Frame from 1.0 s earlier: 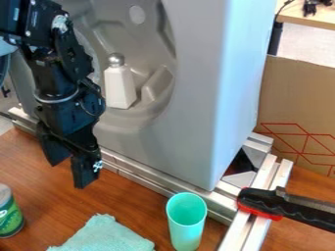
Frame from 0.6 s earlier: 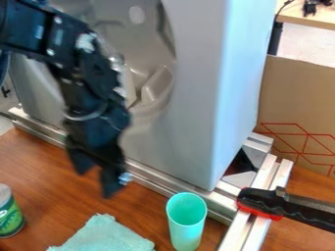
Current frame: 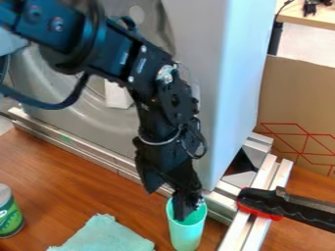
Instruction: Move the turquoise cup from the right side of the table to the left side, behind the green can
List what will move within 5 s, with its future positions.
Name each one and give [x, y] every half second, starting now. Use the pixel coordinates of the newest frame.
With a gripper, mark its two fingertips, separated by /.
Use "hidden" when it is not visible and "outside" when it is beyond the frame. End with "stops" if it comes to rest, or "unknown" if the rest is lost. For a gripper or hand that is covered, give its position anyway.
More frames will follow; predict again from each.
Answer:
turquoise plastic cup: [186, 221] [186, 221] [186, 221] [179, 218] [166, 213] [106, 191] [53, 166] [54, 158] [52, 162] [51, 165] [50, 169]
black robot gripper: [181, 219]/[152, 191] [188, 218]/[159, 192] [187, 226]/[158, 200] [176, 225]/[152, 204] [159, 214]/[146, 205] [95, 192]/[88, 188] [42, 168]/[35, 163] [45, 160]/[37, 154] [46, 164]/[35, 158] [45, 167]/[31, 159] [37, 164]/[17, 154]

